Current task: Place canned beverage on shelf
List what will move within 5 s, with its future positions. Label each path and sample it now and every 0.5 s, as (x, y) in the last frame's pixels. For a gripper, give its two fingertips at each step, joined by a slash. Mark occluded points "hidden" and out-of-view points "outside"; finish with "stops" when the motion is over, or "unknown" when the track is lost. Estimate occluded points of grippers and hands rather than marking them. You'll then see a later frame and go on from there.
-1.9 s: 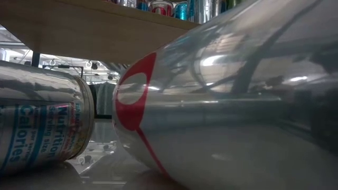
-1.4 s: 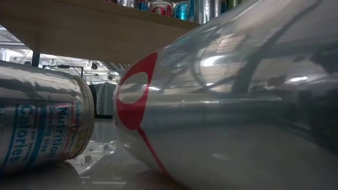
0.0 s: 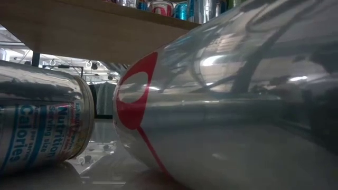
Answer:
silver can with red logo: (232, 100) (226, 100) (220, 100) (219, 98) (217, 40) (176, 7) hidden hidden hidden hidden hidden
black robot gripper: outside outside (157, 171)/(253, 150) (166, 189)/(243, 153) (175, 86)/(232, 92) (156, 20)/(202, 31) outside outside outside outside outside

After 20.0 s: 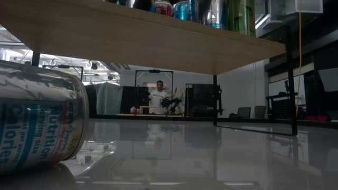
silver can with blue nutrition label: (33, 117) (33, 117) (33, 117) (33, 117) (33, 117) (33, 117) (35, 118) (36, 120) (38, 120) (30, 122) (16, 124)
black robot gripper: outside outside outside outside outside (33, 32)/(0, 0) (26, 70)/(0, 63) (19, 109)/(0, 125) (16, 124)/(0, 147) (12, 129)/(0, 153) (5, 137)/(0, 166)

